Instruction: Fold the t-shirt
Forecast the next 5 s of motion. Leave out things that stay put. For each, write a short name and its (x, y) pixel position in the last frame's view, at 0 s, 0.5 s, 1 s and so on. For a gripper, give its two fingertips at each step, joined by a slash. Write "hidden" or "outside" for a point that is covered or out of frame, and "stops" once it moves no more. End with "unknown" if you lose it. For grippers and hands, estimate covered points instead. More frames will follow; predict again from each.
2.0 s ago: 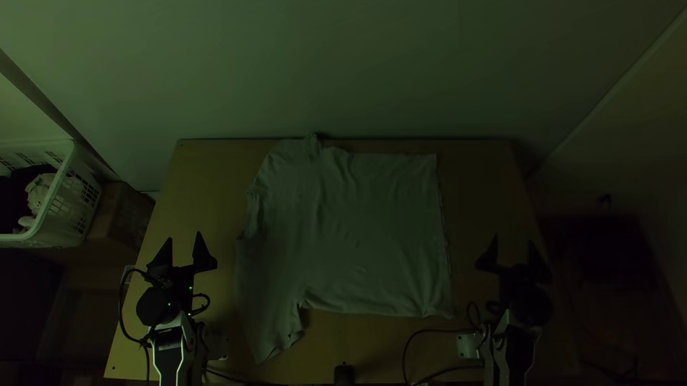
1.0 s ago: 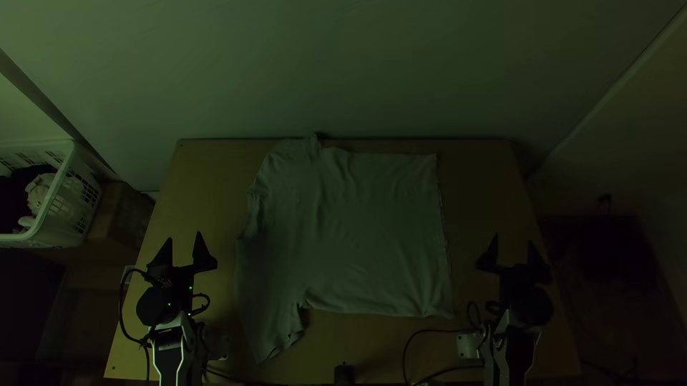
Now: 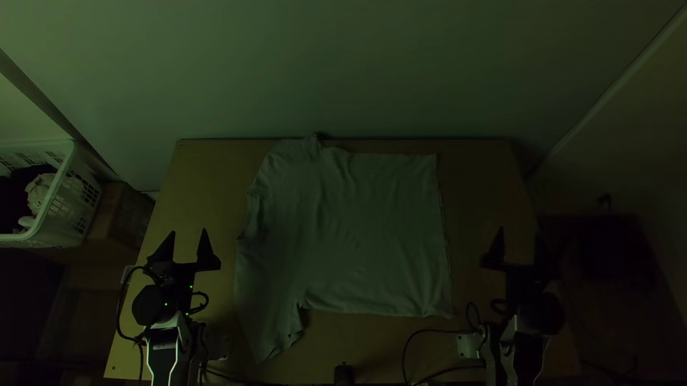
robot's left gripper: (174, 231)/(209, 228) (161, 192)/(199, 190) (163, 143)/(202, 143) (203, 110)/(237, 113) (230, 109)/(260, 111) (243, 119)/(270, 119) (250, 137)/(275, 138) (257, 149)/(280, 151) (257, 150)/(281, 151) stops
robot's right gripper: (499, 225)/(536, 231) (511, 197)/(554, 201) (515, 150)/(558, 153) (482, 124)/(520, 122) (457, 122)/(489, 122) (446, 133)/(474, 136) (439, 146)/(465, 150) (438, 145)/(465, 149) (437, 141)/(463, 147) (433, 146)/(458, 152) (429, 147)/(453, 155)

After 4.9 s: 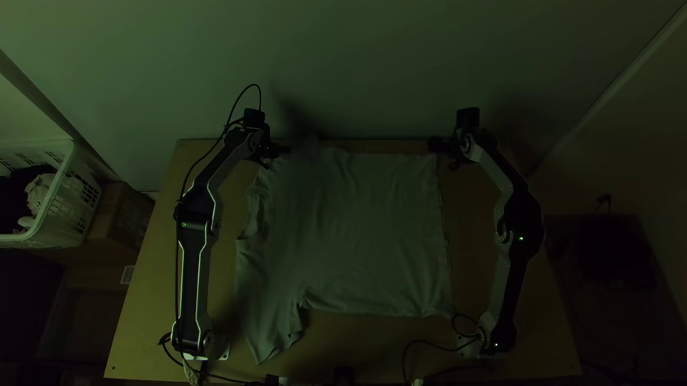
light grey t-shirt: (338, 238) (338, 238) (338, 238) (338, 237) (338, 238) (338, 242) (338, 247) (338, 252) stops
robot's left gripper: (262, 152)/(286, 153) (262, 152)/(286, 152) (261, 150)/(285, 150) (254, 147)/(278, 146) (254, 150)/(275, 148) (257, 158)/(257, 158) (253, 171)/(253, 171) (249, 189)/(249, 189) (236, 217)/(262, 215) (229, 209)/(255, 206) (221, 251)/(250, 249)
robot's right gripper: (431, 146)/(455, 154) (420, 152)/(443, 158) (418, 148)/(441, 155) (425, 149)/(448, 155) (430, 144)/(455, 150) (429, 155)/(454, 160) (430, 165)/(457, 169) (432, 183)/(460, 186) (432, 200)/(460, 203) (446, 210)/(476, 215) (455, 247)/(489, 250)

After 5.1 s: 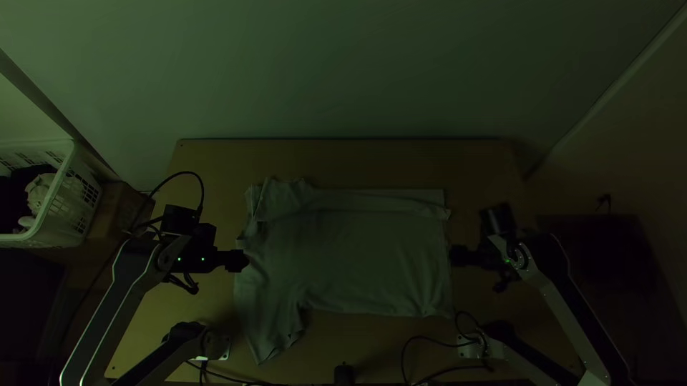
light grey t-shirt: (338, 255) (338, 255) (338, 255) (338, 255) (338, 255) (338, 254) (338, 254) (338, 253) (339, 247) (341, 234) (341, 222)
robot's left gripper: (221, 261)/(250, 262) (224, 293)/(253, 301) (223, 307)/(252, 314) (232, 307)/(260, 317) (235, 305)/(263, 316) (236, 293)/(263, 302) (235, 291)/(262, 300) (235, 287)/(262, 296) (233, 274)/(261, 282) (245, 252)/(245, 252) (247, 221)/(247, 221)
robot's right gripper: (453, 256)/(487, 258) (438, 271)/(469, 281) (435, 273)/(466, 283) (433, 277)/(465, 286) (430, 294)/(461, 301) (428, 308)/(460, 310) (431, 320)/(463, 318) (431, 313)/(461, 308) (431, 291)/(462, 286) (431, 263)/(461, 259) (431, 235)/(461, 232)

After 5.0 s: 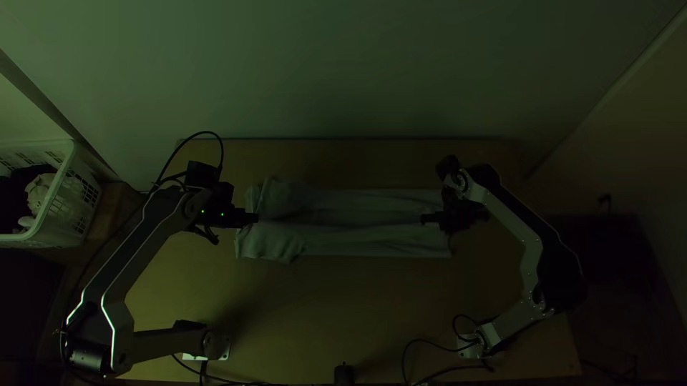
light grey t-shirt: (341, 222) (341, 216) (341, 213) (341, 213) (341, 213) (341, 213) (341, 213) (341, 213) (338, 213) (308, 212) (259, 211)
robot's left gripper: (247, 221)/(247, 221) (247, 201)/(247, 201) (238, 190)/(264, 189) (239, 184)/(263, 181) (223, 194)/(242, 188) (227, 211)/(242, 207) (237, 220)/(249, 213) (257, 220)/(271, 217) (261, 213)/(281, 210) (224, 208)/(245, 201) (163, 215)/(188, 209)
robot's right gripper: (431, 235)/(461, 232) (427, 213)/(456, 211) (424, 200)/(452, 199) (437, 189)/(466, 188) (453, 160)/(483, 166) (464, 146)/(495, 152) (468, 160)/(500, 165) (471, 162)/(504, 167) (472, 169)/(505, 175) (466, 172)/(499, 177) (461, 175)/(492, 179)

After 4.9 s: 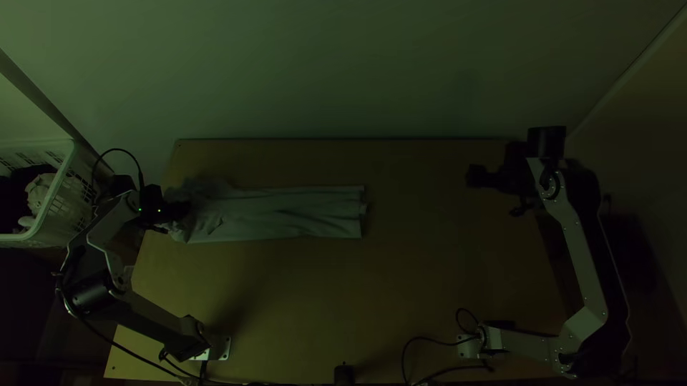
light grey t-shirt: (264, 211) (240, 210) (258, 206) (278, 209) (285, 211) (290, 212) stops
robot's left gripper: (175, 215)/(198, 207) (144, 206)/(173, 202) (184, 177)/(215, 182) (237, 178)/(266, 188) (278, 189)/(303, 203) (320, 197)/(344, 212) (326, 189)/(351, 203) (267, 146)/(297, 152) (181, 150)/(215, 147) (143, 184)/(180, 180) (138, 214)/(176, 210)
robot's right gripper: (462, 174)/(494, 178) (458, 179)/(490, 183) (465, 187)/(497, 192) (472, 191)/(504, 198) (475, 198)/(506, 205) (475, 201)/(506, 208) (477, 193)/(509, 200) (495, 148)/(530, 154) (517, 132)/(559, 135) (530, 158)/(577, 161) (524, 200)/(571, 204)

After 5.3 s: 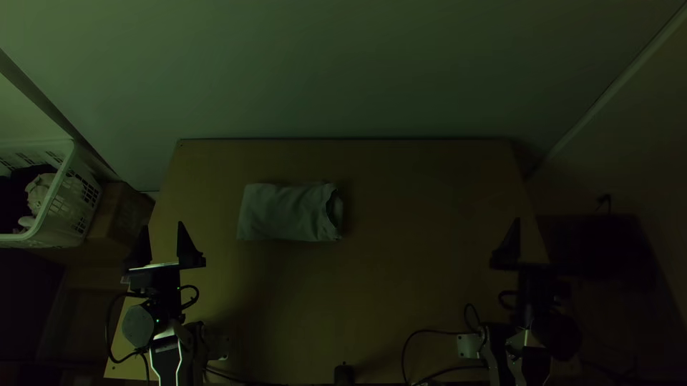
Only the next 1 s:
robot's left gripper: (146, 222)/(185, 218) (165, 232)/(201, 228) (170, 237)/(204, 232)
robot's right gripper: (517, 214)/(562, 218) (492, 222)/(527, 225) (476, 233)/(513, 232)

